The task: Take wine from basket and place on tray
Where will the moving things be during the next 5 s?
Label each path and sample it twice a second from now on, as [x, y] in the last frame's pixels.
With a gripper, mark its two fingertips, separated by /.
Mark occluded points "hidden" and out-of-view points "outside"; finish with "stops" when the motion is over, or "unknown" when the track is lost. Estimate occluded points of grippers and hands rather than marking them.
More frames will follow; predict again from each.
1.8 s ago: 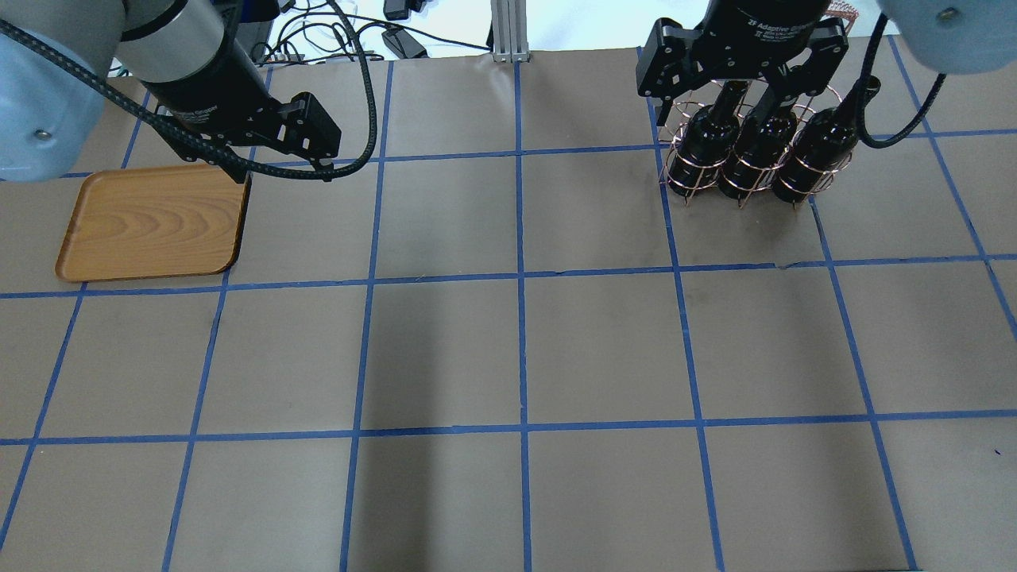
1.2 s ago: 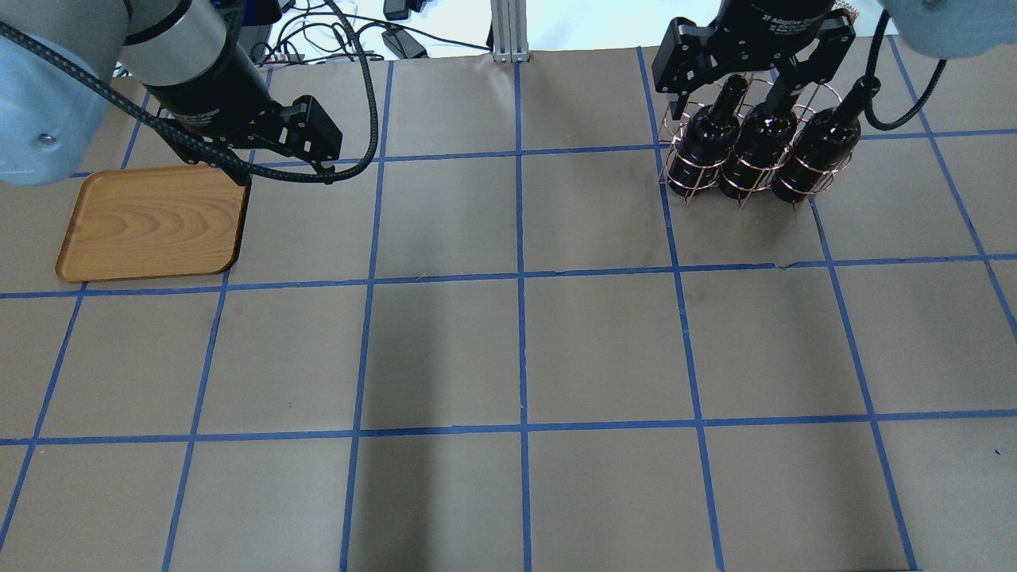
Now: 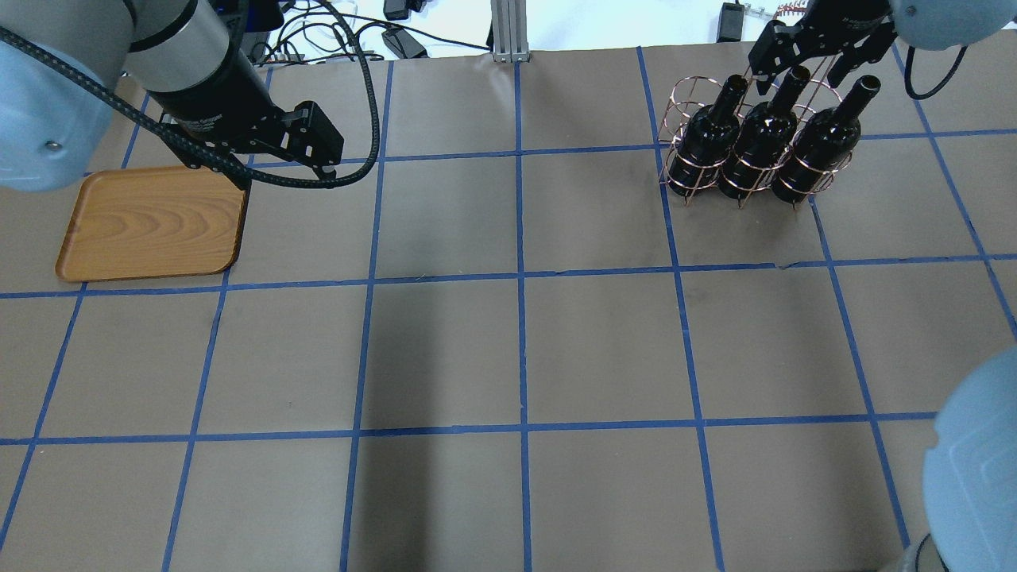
dark wine bottle: [764, 140] [764, 140] [764, 140] [769, 132] [779, 116] [788, 104] [768, 182] [708, 276] [582, 309] [515, 324] [488, 335]
robot's left gripper: [249, 183]/[328, 181] [246, 183]/[326, 181] [242, 182]/[322, 179] [242, 182]/[322, 180] [244, 186]/[323, 183] [244, 186]/[323, 183] [242, 184]/[321, 181] [230, 179]/[310, 175] [180, 170]/[260, 159] [121, 164]/[200, 157] [102, 163]/[181, 158]
robot's right gripper: [780, 79]/[849, 73] [779, 78]/[840, 73] [783, 78]/[831, 74] [796, 80]/[820, 79] [812, 60]/[838, 58] [855, 29]/[886, 27] [838, 102]/[870, 101] [728, 212]/[760, 213] [584, 251]/[612, 255] [503, 270]/[528, 276] [469, 289]/[494, 295]

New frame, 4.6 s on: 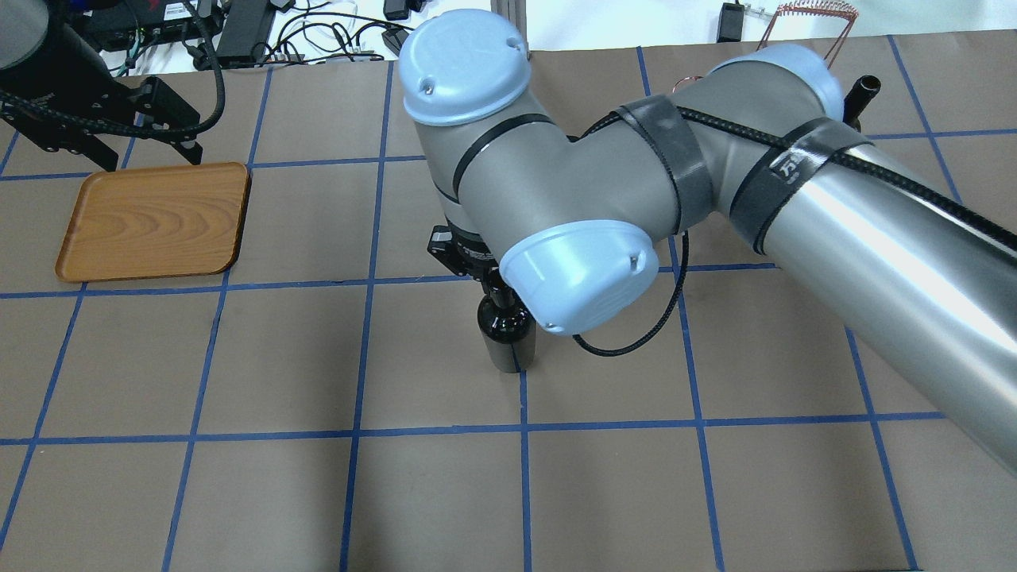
dark wine bottle: [505, 326] [484, 336] [470, 343] stops
robot's left gripper: [113, 164]/[192, 157] [103, 163]/[181, 158] [112, 164]/[190, 159] [112, 167]/[190, 163] [119, 170]/[197, 166] [202, 176]/[282, 172] [307, 216]/[390, 212] [396, 287]/[479, 289] [426, 321]/[503, 327] [433, 328]/[503, 334] [460, 332]/[474, 334]
robot's right gripper: [496, 274]/[521, 280] [467, 290]/[492, 296] [457, 290]/[486, 298] [438, 280]/[498, 296] [456, 235]/[533, 245] [582, 169]/[670, 173] [644, 149]/[739, 152] [652, 138]/[750, 140] [694, 105]/[795, 105] [692, 115]/[793, 113] [691, 119]/[791, 116]

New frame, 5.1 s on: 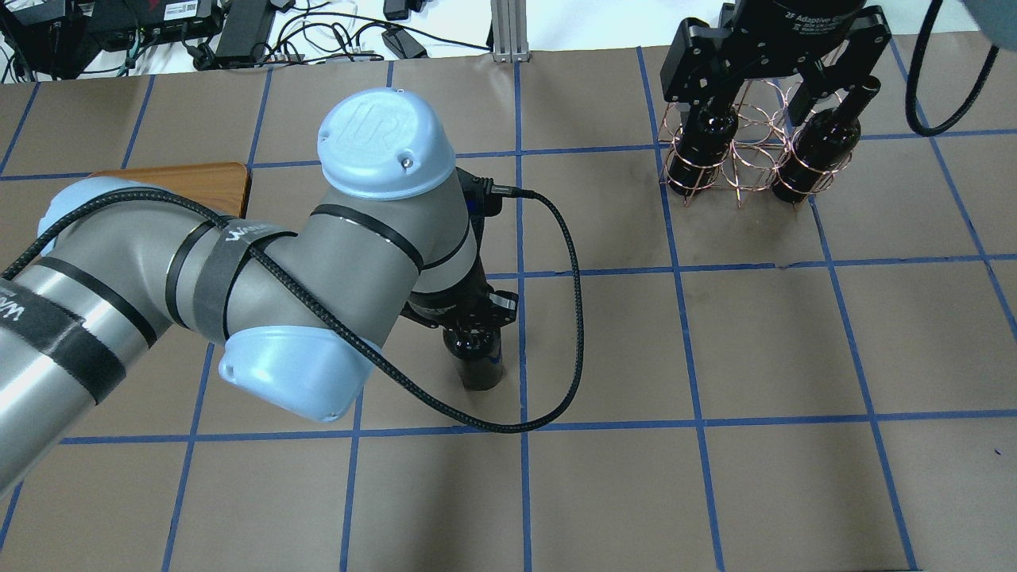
dark wine bottle: [470, 343] [470, 343] [470, 343] [470, 343] [459, 326] [430, 284] [301, 205] [180, 170] [126, 169] stops
robot's left gripper: [466, 332]/[466, 332] [441, 332]/[481, 335] [425, 313]/[499, 318] [437, 313]/[491, 317] [448, 322]/[474, 324] [406, 259]/[432, 261] [258, 165]/[284, 169] [108, 119]/[132, 122] [48, 119]/[71, 122] [42, 138]/[63, 141] [50, 142]/[70, 144]

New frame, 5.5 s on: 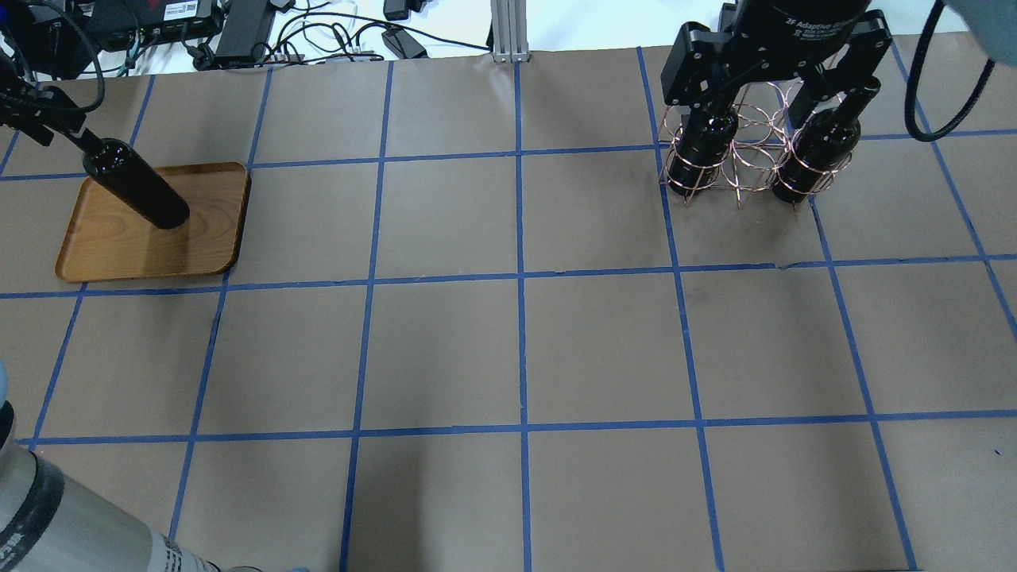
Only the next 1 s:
robot's left gripper: [34, 134]/[79, 138] outside/[50, 129] [80, 127]/[159, 130]

